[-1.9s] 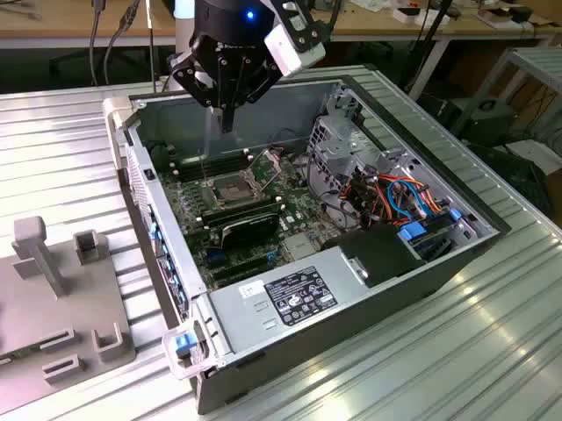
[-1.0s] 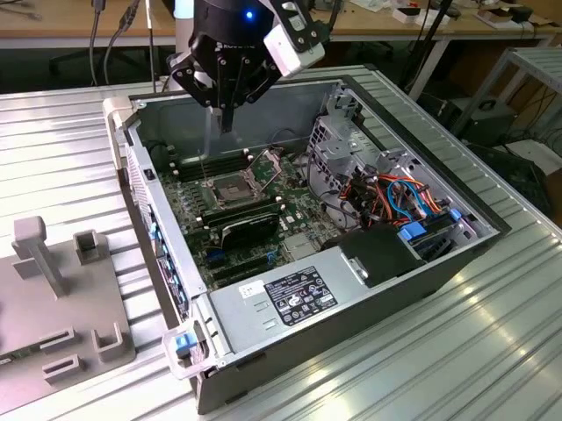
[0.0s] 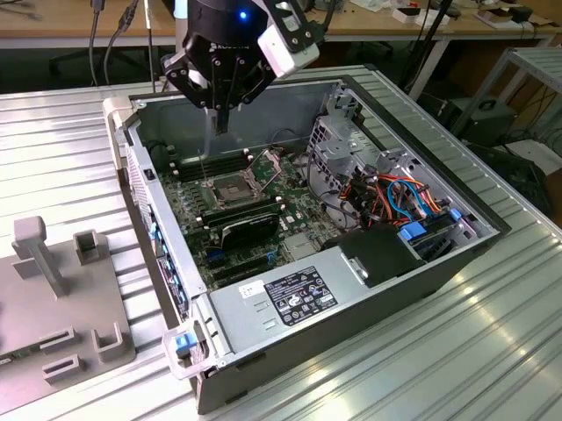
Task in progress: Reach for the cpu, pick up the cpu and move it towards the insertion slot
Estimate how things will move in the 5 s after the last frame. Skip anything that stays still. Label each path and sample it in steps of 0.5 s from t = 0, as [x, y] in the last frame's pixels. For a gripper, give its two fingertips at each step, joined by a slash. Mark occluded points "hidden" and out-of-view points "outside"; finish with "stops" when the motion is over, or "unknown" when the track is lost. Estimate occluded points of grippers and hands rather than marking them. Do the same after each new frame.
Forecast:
gripper: [221, 130]/[220, 130] [219, 130]/[218, 131] [217, 131]/[217, 131] [216, 131]/[215, 131] [213, 132]/[212, 132] [211, 132]/[210, 133] [209, 133]/[208, 133] [207, 133]/[206, 134] [205, 134]/[204, 134] stops

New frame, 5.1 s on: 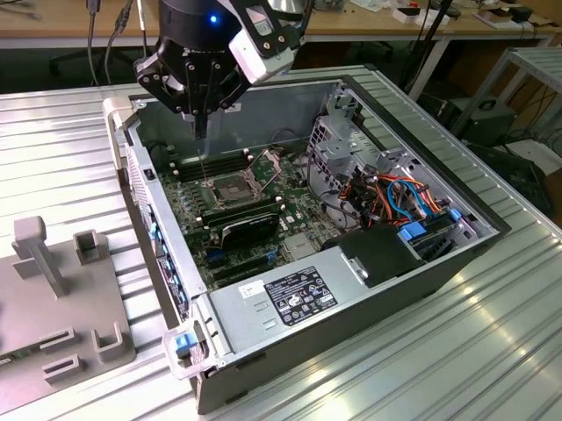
gripper: [200, 135]/[200, 135] [198, 136]/[197, 136] [195, 137]/[194, 137] [192, 138]/[191, 138] [190, 138]/[189, 139] [188, 139]/[188, 139] [187, 139]/[186, 140] [184, 140]/[183, 140] [181, 141]/[180, 141] [178, 142]/[177, 142] [175, 142]/[174, 142]

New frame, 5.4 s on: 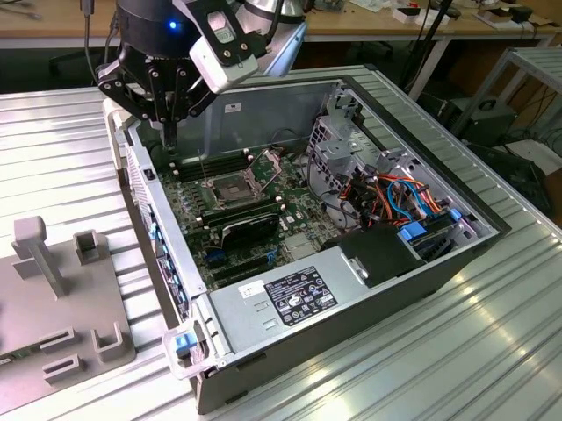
gripper: [172, 143]/[171, 143] [167, 144]/[166, 144] [164, 144]/[163, 144] [160, 145]/[159, 145] [156, 146]/[155, 146] [152, 147]/[151, 147] [148, 148]/[147, 148] [143, 149]/[142, 149] [137, 150]/[136, 150] [130, 151]/[129, 151] [124, 152]/[123, 152]

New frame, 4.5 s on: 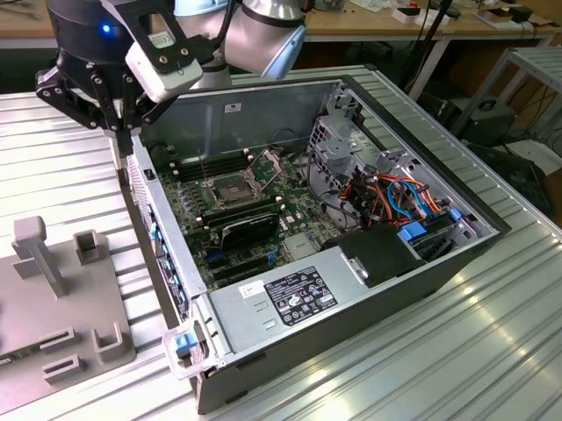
gripper: [130, 151]/[129, 151] [124, 152]/[123, 152] [116, 154]/[115, 154] [103, 157]/[102, 157] [96, 160]/[95, 160] [92, 162]/[91, 162] [92, 162]/[91, 162] [92, 162]/[91, 162] [91, 163]/[90, 163] [84, 166]/[83, 166] [74, 168]/[73, 169]

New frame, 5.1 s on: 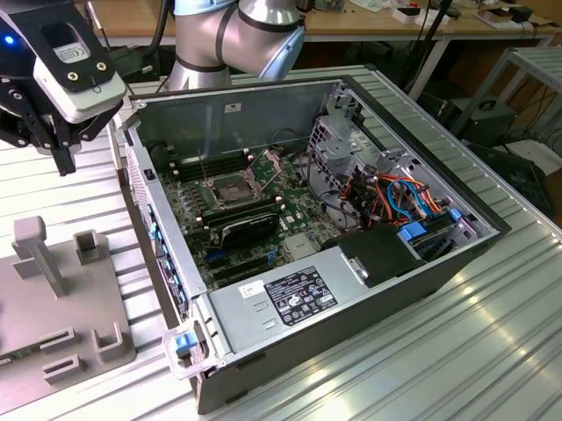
gripper: [73, 169]/[72, 169] [66, 171]/[65, 171] [60, 173]/[59, 173] [52, 176]/[51, 176] [48, 178]/[47, 178] [46, 178]/[45, 179] [35, 184]/[33, 184] [23, 188]/[22, 189] [11, 192]/[10, 192] outside outside

